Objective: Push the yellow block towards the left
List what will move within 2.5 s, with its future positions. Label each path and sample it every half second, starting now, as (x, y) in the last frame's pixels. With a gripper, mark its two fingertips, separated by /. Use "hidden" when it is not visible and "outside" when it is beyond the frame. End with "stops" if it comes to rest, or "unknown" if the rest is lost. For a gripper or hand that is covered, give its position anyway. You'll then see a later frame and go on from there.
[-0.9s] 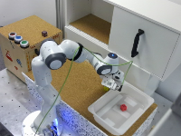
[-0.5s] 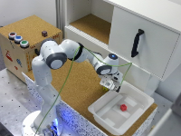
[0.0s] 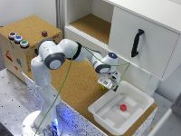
yellow block: (103, 87) (98, 84) (94, 82) (90, 80) (86, 77) (82, 74)
gripper: (107, 84)/(107, 84) (102, 82)/(102, 82) (99, 80)/(99, 80) (95, 78)/(95, 78) (91, 74)/(91, 74) (85, 70)/(85, 70)

